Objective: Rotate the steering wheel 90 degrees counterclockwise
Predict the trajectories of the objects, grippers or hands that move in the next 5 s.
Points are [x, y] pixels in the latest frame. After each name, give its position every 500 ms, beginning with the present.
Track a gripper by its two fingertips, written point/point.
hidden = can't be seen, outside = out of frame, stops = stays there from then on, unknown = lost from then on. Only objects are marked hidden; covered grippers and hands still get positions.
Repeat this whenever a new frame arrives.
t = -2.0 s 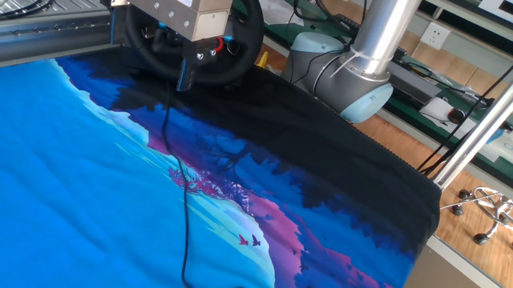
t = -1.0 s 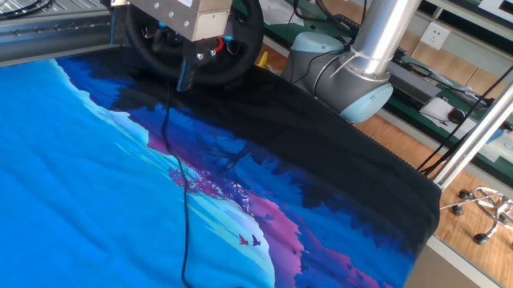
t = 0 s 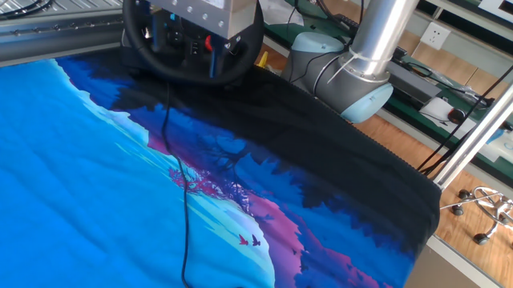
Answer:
robot gripper: [153, 50]/[214, 77] [169, 51]/[214, 70] [203, 58]/[212, 62] [219, 40]/[227, 44] [216, 43]/[224, 47] [215, 51]/[222, 55] [214, 56]/[222, 60] [211, 57]/[219, 61] [207, 55]/[214, 59] [188, 45]/[195, 50] [170, 35]/[176, 41]

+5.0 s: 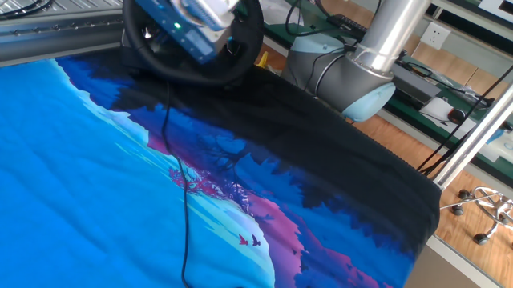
robot gripper: [170, 35]/[176, 41] [167, 44]/[173, 49] [168, 45]/[174, 50] [170, 43]/[177, 48] [173, 42]/[180, 46] [178, 43]/[185, 47] [192, 45]/[200, 47] [202, 41]/[210, 43] [213, 28]/[220, 31] [210, 26]/[217, 29] [197, 34]/[204, 37]

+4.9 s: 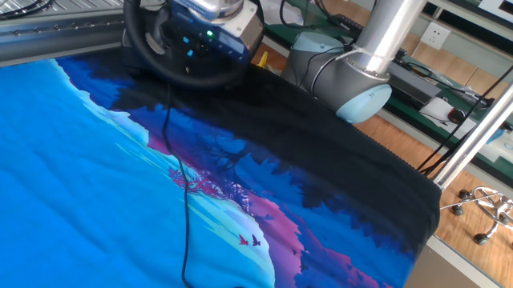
robot gripper: [197, 34]/[204, 37] [196, 37]/[203, 40] [200, 31]/[207, 34] [204, 22]/[211, 25] [206, 16]/[213, 19] [202, 17]/[210, 20] [194, 21]/[201, 24] [185, 25]/[192, 29] [193, 22]/[200, 26] [199, 19]/[206, 22] [199, 22]/[206, 26]

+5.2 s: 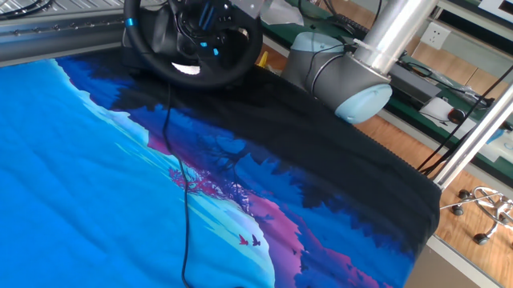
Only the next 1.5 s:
robot gripper: [198, 25]/[205, 29] [200, 32]/[207, 36] [194, 51]/[201, 55] [186, 67]/[194, 71]

